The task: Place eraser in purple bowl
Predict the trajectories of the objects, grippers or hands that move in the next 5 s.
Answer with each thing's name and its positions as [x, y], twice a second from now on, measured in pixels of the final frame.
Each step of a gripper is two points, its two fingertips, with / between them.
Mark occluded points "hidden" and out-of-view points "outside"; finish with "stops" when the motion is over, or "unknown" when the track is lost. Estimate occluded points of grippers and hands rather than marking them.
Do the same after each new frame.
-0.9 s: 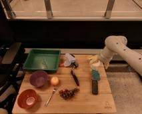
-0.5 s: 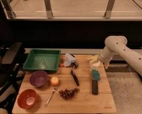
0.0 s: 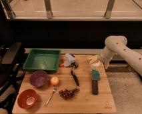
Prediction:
black eraser: [95, 87] [95, 87] [95, 87] [95, 87] [95, 87] [95, 87] [95, 87] [95, 87] [95, 87] [96, 86] [92, 82]
robot's right gripper: [92, 64]/[106, 68] [92, 64]/[106, 68] [92, 64]/[106, 68] [92, 63]/[107, 67] [92, 69]/[107, 74] [93, 74]/[108, 79] [92, 75]/[107, 79] [90, 79]/[105, 83] [91, 84]/[103, 87] [95, 85]/[100, 86] [97, 78]/[98, 78]

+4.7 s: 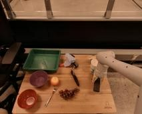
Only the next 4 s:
black eraser: [97, 84] [88, 80] [80, 76] [72, 75] [65, 75] [58, 74] [42, 75] [29, 77] [27, 76]
robot's right gripper: [97, 83]/[99, 83] [95, 76]/[96, 76] [80, 73]/[81, 73] [78, 73]/[79, 73] [73, 72]/[74, 72] [58, 71]/[59, 71] [42, 72]/[43, 72] [24, 75]/[33, 73] [22, 73]/[38, 71]

